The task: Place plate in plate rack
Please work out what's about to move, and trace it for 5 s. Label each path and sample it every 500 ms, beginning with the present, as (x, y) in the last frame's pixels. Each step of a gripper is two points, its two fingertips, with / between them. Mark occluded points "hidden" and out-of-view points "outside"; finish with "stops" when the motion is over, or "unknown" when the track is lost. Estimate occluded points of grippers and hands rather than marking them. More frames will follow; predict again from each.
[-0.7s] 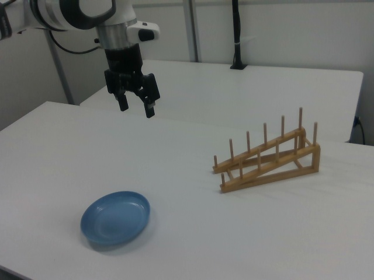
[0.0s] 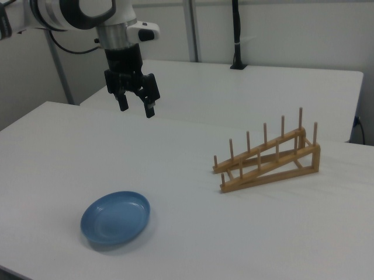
blue plate: (116, 218) (116, 218) (116, 218) (116, 218) (117, 216) (126, 202) (151, 172) (188, 148) (224, 125) (256, 107) (261, 118)
gripper: (151, 116)/(127, 110) (153, 122)/(129, 117) (160, 166)/(134, 161) (155, 204)/(134, 201) (154, 221)/(144, 220) (155, 210)/(151, 209) (177, 161)/(176, 161) (220, 111)/(219, 112) (254, 94)/(253, 94) (277, 102)/(275, 102) (285, 95)/(284, 95)

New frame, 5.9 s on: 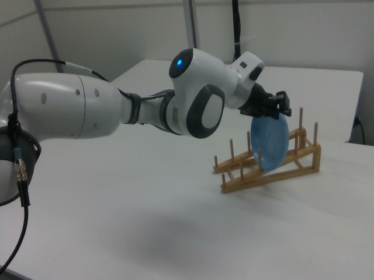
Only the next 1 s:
gripper: (290, 112)/(279, 115) (287, 103)/(260, 110) (261, 93)/(236, 94)

